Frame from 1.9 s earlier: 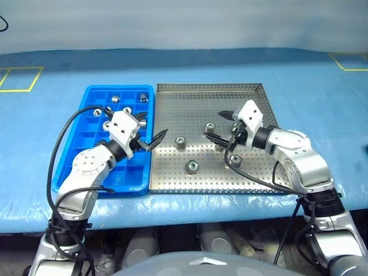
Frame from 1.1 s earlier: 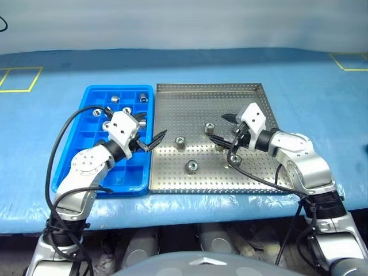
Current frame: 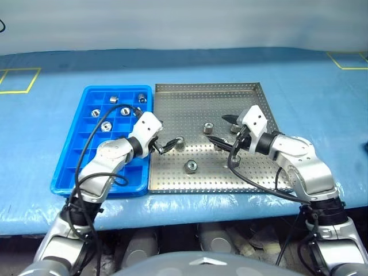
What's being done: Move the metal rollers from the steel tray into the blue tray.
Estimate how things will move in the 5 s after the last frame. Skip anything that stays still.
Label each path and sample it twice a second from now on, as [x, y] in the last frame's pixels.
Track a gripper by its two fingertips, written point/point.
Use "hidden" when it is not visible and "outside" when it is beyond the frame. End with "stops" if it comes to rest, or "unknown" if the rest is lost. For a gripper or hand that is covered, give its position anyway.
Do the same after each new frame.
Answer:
metal roller: [179, 143] [177, 143] [173, 136] [170, 128] [162, 111] [106, 122] [85, 129] [91, 134] hidden [86, 140] [75, 147]
metal roller: [191, 167] [189, 166] [188, 166] [187, 166] [186, 166] [194, 167] [199, 168] [200, 168] [200, 168] [194, 167] [183, 165]
metal roller: [208, 128] [205, 128] [204, 127] [203, 127] [202, 127] [211, 129] hidden hidden hidden [210, 128] [197, 126]
metal roller: [234, 161] [231, 160] [230, 159] [229, 159] [228, 159] [236, 162] [242, 166] [243, 166] [244, 167] [237, 162] [224, 156]
metal roller: [220, 145] [217, 144] [216, 144] [215, 143] [214, 143] hidden hidden hidden hidden [222, 144] [210, 141]
metal roller: [235, 128] [231, 127] [230, 127] [229, 126] [228, 126] [239, 129] [247, 132] [248, 132] [248, 132] [239, 129] [224, 123]
left gripper: [163, 122]/[179, 139] [170, 129]/[183, 144] [169, 125]/[180, 136] [168, 121]/[177, 128] [163, 107]/[170, 111] [105, 118]/[113, 122] [83, 126]/[91, 128] [87, 129]/[99, 130] [94, 114]/[118, 120] [166, 124]/[180, 139] [187, 144]/[193, 162]
right gripper: [221, 117]/[206, 136] [221, 118]/[206, 137] [221, 117]/[206, 136] [221, 117]/[205, 136] [221, 116]/[205, 136] [202, 119]/[190, 141] [189, 124]/[180, 148] [185, 126]/[177, 151] [187, 125]/[177, 151] [220, 128]/[205, 150] [228, 135]/[213, 157]

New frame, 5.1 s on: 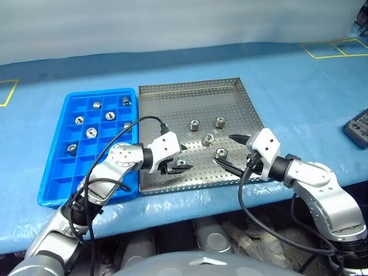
metal roller: [72, 149] [72, 149] [72, 150] [75, 147] [97, 136] [107, 130] [107, 130] [105, 131] [79, 146] [61, 158] [59, 160]
metal roller: [181, 164] [181, 164] [182, 164] [148, 141] [99, 148] [87, 159] [90, 163] hidden [66, 192] [56, 202] [55, 204]
metal roller: [194, 125] [195, 125] [195, 125] [199, 126] hidden [229, 132] [228, 132] [224, 132] [203, 127] [187, 125] [185, 124]
metal roller: [221, 155] [222, 155] [222, 155] [225, 156] [242, 165] [250, 169] [250, 169] [249, 168] [229, 158] [215, 153] [213, 152]
metal roller: [208, 140] [208, 140] [209, 140] [211, 141] hidden hidden hidden hidden [211, 140] [201, 138] [199, 138]
metal roller: [220, 122] [221, 123] [221, 123] [225, 124] [246, 132] [257, 135] [257, 135] [255, 134] [230, 125] [213, 121] [210, 120]
left gripper: [187, 148]/[193, 167] [186, 153]/[191, 167] [184, 157]/[188, 168] [146, 135]/[156, 144] [94, 143]/[108, 148] [80, 154]/[95, 158] [101, 143]/[118, 150] [147, 110]/[168, 124] [181, 110]/[200, 123] [186, 114]/[201, 126] [184, 117]/[195, 126]
right gripper: [228, 136]/[213, 159] [226, 134]/[211, 156] [225, 132]/[209, 154] [210, 132]/[198, 155] [189, 134]/[182, 159] [178, 137]/[173, 163] [185, 134]/[179, 160] [202, 125]/[191, 150] [221, 128]/[204, 151] [224, 128]/[206, 149] [223, 125]/[206, 148]

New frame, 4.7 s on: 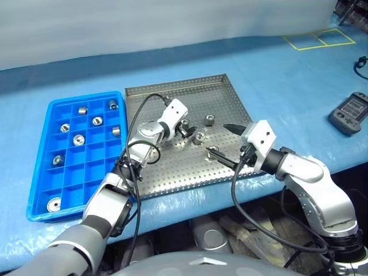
metal roller: [58, 160] [59, 160] [60, 159] [60, 159] hidden hidden hidden hidden [93, 138] [90, 139] [86, 141]
metal roller: [54, 205] [55, 204] [56, 204] [56, 204] hidden [89, 172] hidden hidden hidden hidden hidden
metal roller: [185, 124] [185, 124] [184, 123] [166, 121] [131, 127] [112, 140] [113, 146] [115, 152] hidden hidden hidden
metal roller: [213, 152] [213, 152] [214, 152] [216, 153] [230, 159] [246, 167] [247, 167] [246, 166] [240, 162] hidden hidden
metal roller: [199, 138] [200, 138] [200, 138] [203, 138] [207, 139] hidden hidden hidden [228, 146] [225, 145] [222, 144]
metal roller: [210, 120] [211, 120] [211, 120] [214, 121] [232, 126] [251, 133] [253, 134] [254, 134] hidden [240, 129] [236, 127]
left gripper: [184, 116]/[197, 127] [184, 118]/[194, 126] [183, 119]/[191, 125] [164, 116]/[174, 123] [127, 122]/[140, 129] [107, 136]/[120, 143] [108, 137]/[124, 144] [129, 121]/[155, 134] [173, 121]/[191, 143] [179, 126]/[195, 151] [179, 126]/[195, 149]
right gripper: [223, 125]/[206, 148] [223, 125]/[206, 147] [222, 125]/[205, 147] [213, 127]/[198, 149] [197, 130]/[187, 153] [187, 131]/[179, 155] [190, 128]/[181, 152] [207, 121]/[194, 141] [228, 129]/[212, 145] [239, 137]/[222, 152] [239, 145]/[225, 156]

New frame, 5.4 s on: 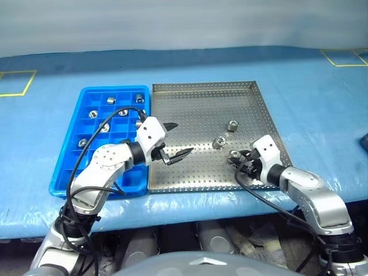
metal roller: [83, 143] [82, 144] [78, 146] [93, 137] [110, 128] [109, 128] [106, 130] [91, 137] [71, 149] [65, 154] [68, 151]
metal roller: hidden hidden hidden hidden [97, 165] [96, 164] [96, 164] hidden hidden [58, 195] [61, 192]
metal roller: hidden hidden hidden hidden [119, 148] [118, 148] [117, 147] hidden hidden [78, 170] [81, 169]
metal roller: [235, 156] [236, 155] [232, 141] [183, 118] [140, 116] [139, 129] [139, 133] hidden hidden hidden [105, 147]
metal roller: [219, 143] [218, 142] [215, 141] [229, 146] [243, 152] [241, 152] [239, 151] [227, 146] [210, 141] stops
metal roller: [233, 126] [232, 126] [228, 125] hidden [261, 137] [259, 137] [259, 137] hidden [222, 123] [216, 121] [219, 122]
left gripper: [178, 125]/[194, 148] [177, 123]/[192, 147] [166, 120]/[183, 143] [115, 129]/[140, 144] [83, 139]/[114, 150] [85, 135]/[117, 146] [96, 129]/[127, 142] [138, 114]/[161, 130] [161, 115]/[180, 134] [167, 118]/[185, 138] [167, 122]/[184, 142]
right gripper: [239, 151]/[228, 159] [238, 149]/[228, 155] [235, 133]/[224, 141] [183, 111]/[174, 120] [139, 109]/[131, 119] [140, 120]/[131, 130] [155, 110]/[142, 123] [220, 105]/[203, 112] [227, 117]/[210, 124] [221, 121]/[204, 130] [209, 130]/[194, 138]

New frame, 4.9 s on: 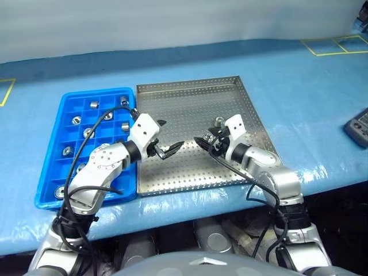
metal roller: [68, 151] [69, 150] [70, 150] [82, 142] [103, 130] [107, 128] [107, 128] [100, 132] [74, 147] [67, 152] [67, 152]
metal roller: [61, 192] [62, 191] [63, 190] hidden [92, 166] [95, 163] [95, 163] hidden [66, 187] [60, 193] [60, 193]
metal roller: [81, 169] [83, 168] [83, 167] hidden [112, 149] [116, 147] [116, 147] hidden [86, 164] [81, 170] [81, 170]
metal roller: [105, 147] [106, 146] [107, 146] [117, 142] [136, 135] [140, 133] [139, 133] hidden hidden hidden hidden
metal roller: [207, 140] [207, 140] [206, 136] [182, 130] [151, 142] [147, 149] [151, 151] [146, 155] [126, 163] hidden hidden
metal roller: [219, 122] [220, 122] [221, 122] hidden [252, 133] [255, 135] [255, 135] hidden [224, 124] [217, 121] [218, 121]
left gripper: [167, 122]/[185, 141] [166, 122]/[184, 142] [159, 123]/[178, 142] [123, 135]/[146, 151] [91, 150]/[120, 160] [90, 148]/[119, 159] [95, 143]/[124, 156] [137, 122]/[160, 138] [171, 110]/[190, 130] [166, 118]/[184, 136] [164, 117]/[183, 136]
right gripper: [208, 129]/[194, 137] [211, 133]/[197, 140] [210, 131]/[197, 137] [185, 124]/[174, 134] [152, 135]/[143, 149] [148, 139]/[139, 154] [149, 133]/[139, 153] [212, 110]/[194, 121] [243, 112]/[221, 115] [233, 113]/[212, 117] [224, 114]/[205, 120]

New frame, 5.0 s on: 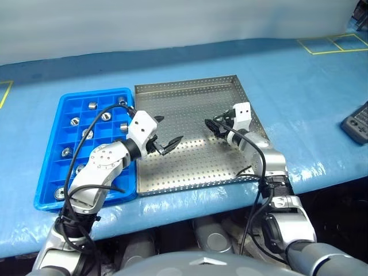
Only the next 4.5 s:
metal roller: [67, 152] [67, 152] [67, 152] hidden hidden hidden [109, 127] [110, 127] [79, 143] [71, 148]
metal roller: [60, 193] [60, 193] [60, 193] hidden hidden hidden [96, 162] [97, 162] hidden hidden
metal roller: [81, 170] [81, 170] [81, 170] hidden [96, 159] [107, 153] [118, 147] [118, 147] hidden hidden
metal roller: hidden [104, 148] [104, 148] [108, 145] [119, 140] [130, 137] [141, 133] [142, 133] hidden hidden
metal roller: hidden hidden hidden [127, 158] [131, 156] hidden hidden [155, 152] [132, 157] [125, 159]
metal roller: [218, 121] [217, 121] [219, 116] [190, 124] [156, 139] [144, 152] [131, 165] [131, 164] [108, 179] [105, 185]
left gripper: [164, 117]/[183, 136] [163, 117]/[183, 136] [160, 121]/[179, 138] [124, 126]/[148, 144] [83, 141]/[111, 156] [72, 153]/[103, 164] [61, 165]/[95, 172] [94, 127]/[125, 139] [147, 108]/[168, 124] [135, 114]/[157, 129]
right gripper: [224, 114]/[205, 120] [222, 117]/[209, 121] [225, 112]/[211, 116] [194, 119]/[182, 128] [158, 132]/[148, 146] [142, 141]/[135, 159] [126, 151]/[122, 172] [158, 103]/[144, 125] [230, 109]/[211, 124] [228, 113]/[212, 129]

